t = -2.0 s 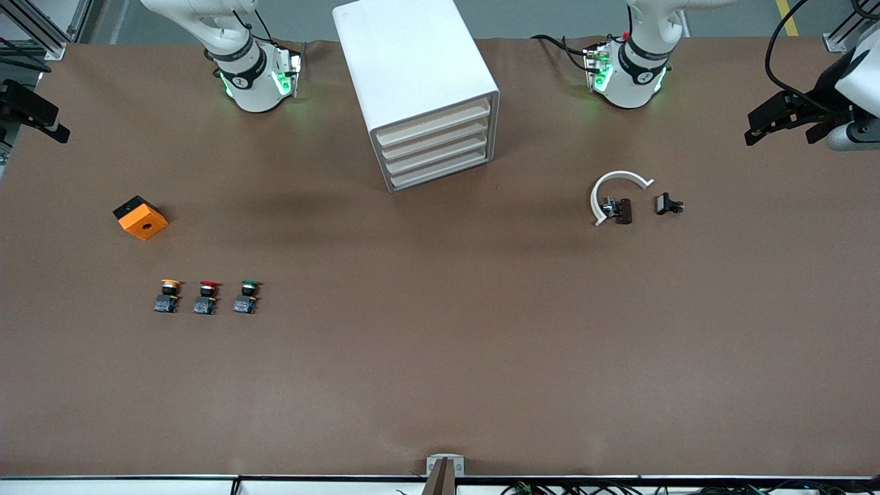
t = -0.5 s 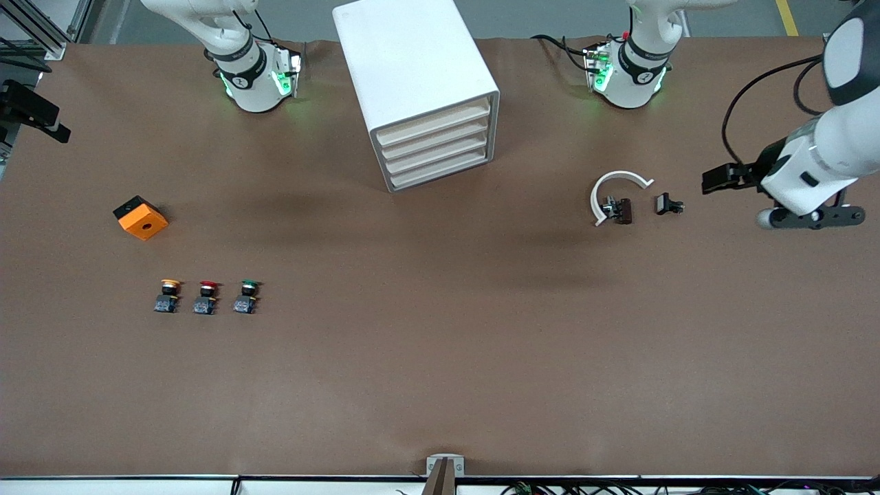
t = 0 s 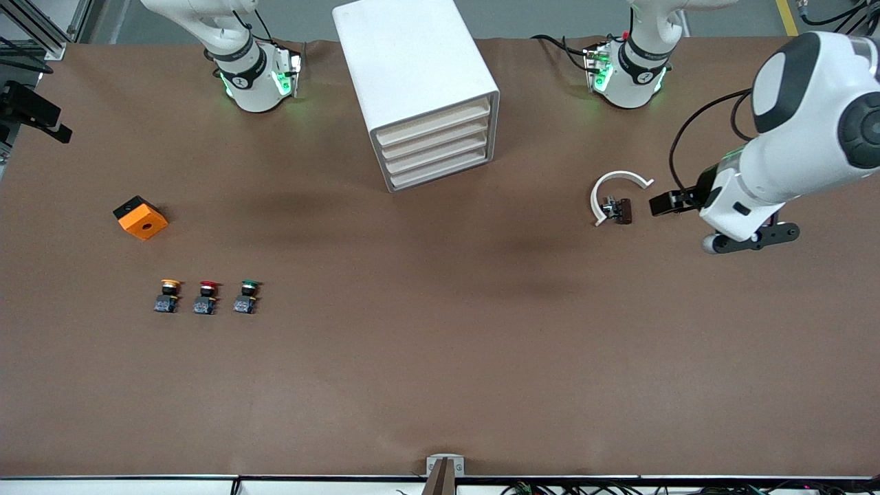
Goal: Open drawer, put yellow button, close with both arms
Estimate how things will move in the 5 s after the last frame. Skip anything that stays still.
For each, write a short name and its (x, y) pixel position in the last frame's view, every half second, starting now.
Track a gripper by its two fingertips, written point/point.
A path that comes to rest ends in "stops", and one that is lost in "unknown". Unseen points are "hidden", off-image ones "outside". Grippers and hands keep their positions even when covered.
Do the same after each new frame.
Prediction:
robot's left gripper: (654, 211)/(701, 202) (604, 234)/(646, 215) (574, 248)/(604, 215) (544, 248)/(562, 207) (523, 218)/(536, 180) (506, 191)/(515, 159) (490, 182)/(495, 158) (476, 162)/(478, 147) (468, 138)/(469, 125) (471, 126)/(473, 115) (469, 121)/(470, 111)
robot's right gripper: (7, 133)/(66, 136) (5, 133)/(64, 136) outside/(56, 137) (17, 161)/(73, 165) (45, 201)/(96, 204) (43, 226)/(95, 231) (75, 263)/(116, 271) (105, 286)/(143, 293) (122, 297)/(159, 304) (138, 296)/(173, 302) (141, 296)/(176, 302)

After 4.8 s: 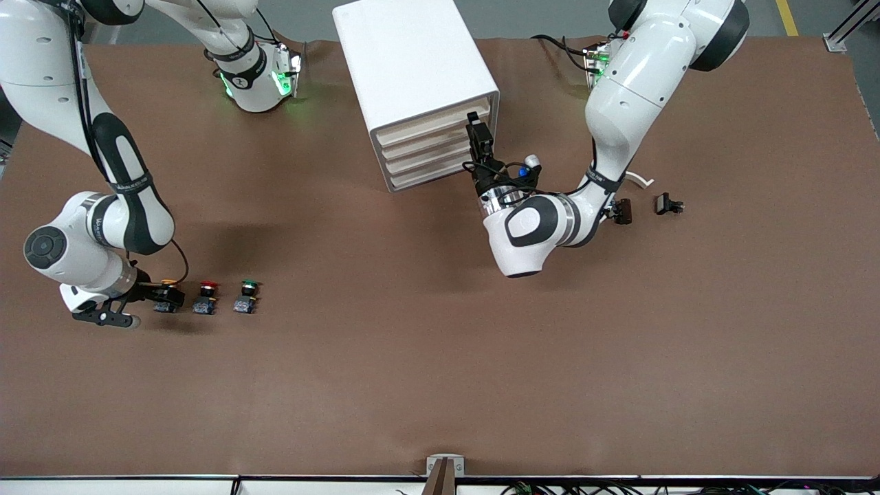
yellow push button: (168, 296) (168, 296) (171, 294) (194, 283) (217, 271) (246, 257) (324, 196) (392, 144) (439, 139) (466, 152) (476, 159)
white drawer: (418, 73) (418, 73) (418, 74) (421, 81) (424, 88) (428, 97) (440, 123) (449, 143) stops
robot's left gripper: (469, 123)/(470, 112) (467, 118)/(468, 107) (465, 112)/(466, 102) (464, 105)/(464, 101) (465, 107)/(465, 105) (474, 125)/(474, 122) (487, 148)/(488, 145) (505, 166)/(506, 163) (509, 170)/(511, 162) (513, 185)/(519, 161) (521, 195)/(536, 164)
robot's right gripper: (140, 296)/(175, 302) (149, 297)/(175, 301) (156, 298)/(170, 301) (146, 296)/(161, 299) (187, 280)/(200, 287) (237, 258)/(250, 268) (311, 199)/(325, 212) (386, 139)/(401, 150) (427, 138)/(441, 149) (454, 155)/(466, 167) (460, 154)/(472, 166)

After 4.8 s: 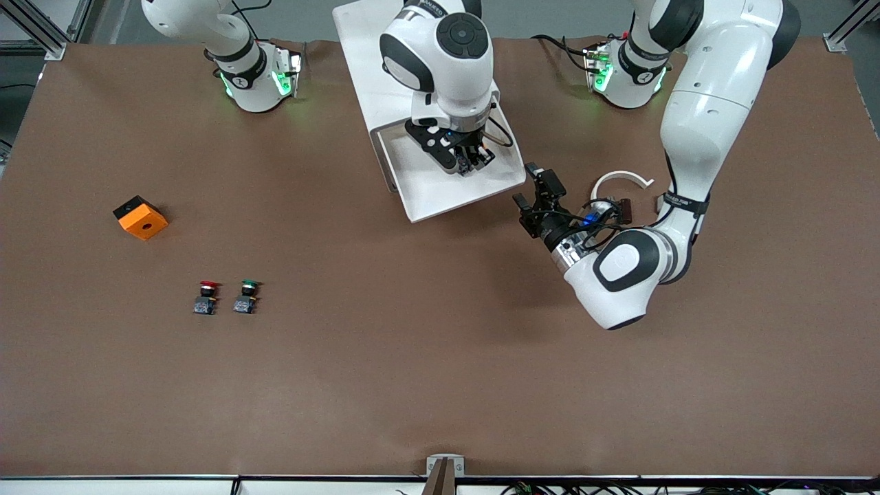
robot's left gripper: (516, 192)/(527, 164) (526, 213)/(544, 179) (535, 253)/(558, 218) (537, 277)/(567, 247) (523, 283)/(556, 256) (503, 277)/(538, 253) (476, 257)/(513, 237) (455, 239)/(494, 222) (442, 220)/(481, 205) stops
robot's right gripper: (459, 155)/(471, 167) (463, 158)/(474, 170) (471, 165)/(482, 177) (469, 163)/(485, 181) (463, 162)/(489, 190) (421, 177)/(453, 206) (299, 199)/(340, 225) (150, 209)/(198, 224) (46, 197)/(102, 204) (35, 194)/(94, 201) (11, 164)/(74, 172)

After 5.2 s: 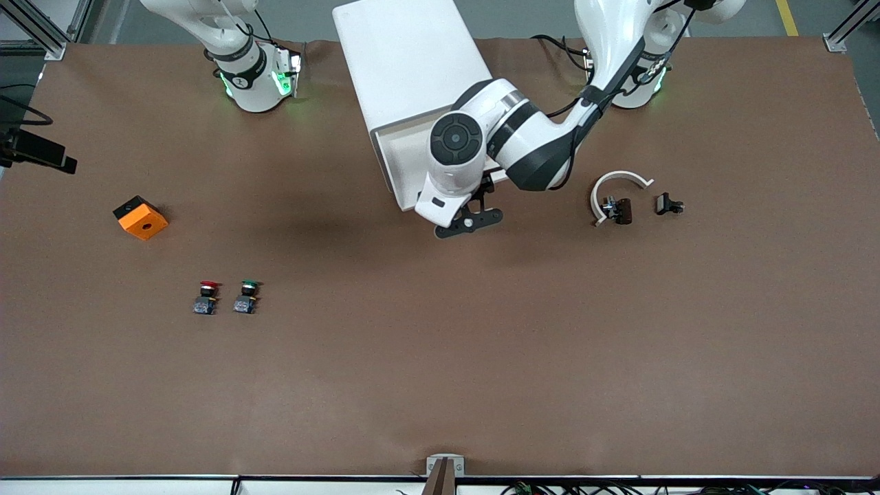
white drawer: (441, 136) (429, 109) (422, 88) (420, 79) stops
robot's left gripper: (435, 207)/(474, 196) (424, 184)/(462, 173) (416, 164)/(452, 150) (411, 152)/(446, 136) (409, 147)/(443, 130) (409, 150)/(443, 132) (435, 189)/(469, 168) (506, 242)/(542, 218) (588, 221)/(632, 204) (642, 196)/(691, 184) (704, 149)/(755, 141)
robot's right gripper: (11, 159)/(71, 165) (11, 152)/(68, 158) (10, 137)/(66, 143) outside/(56, 142) outside/(50, 146) outside/(54, 143) stops

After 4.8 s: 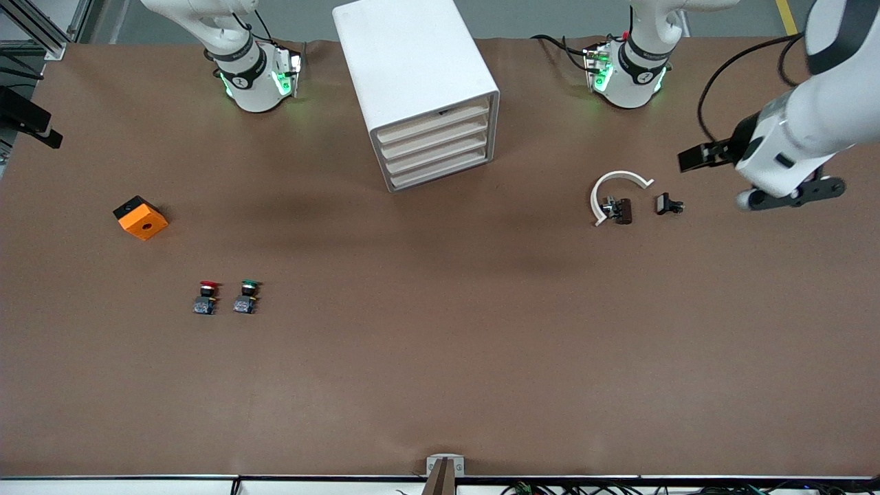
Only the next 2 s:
robot's left gripper: (680, 168)/(731, 158) (720, 132)/(768, 125) (736, 133)/(787, 128) (754, 155)/(808, 150) (756, 154)/(810, 148)

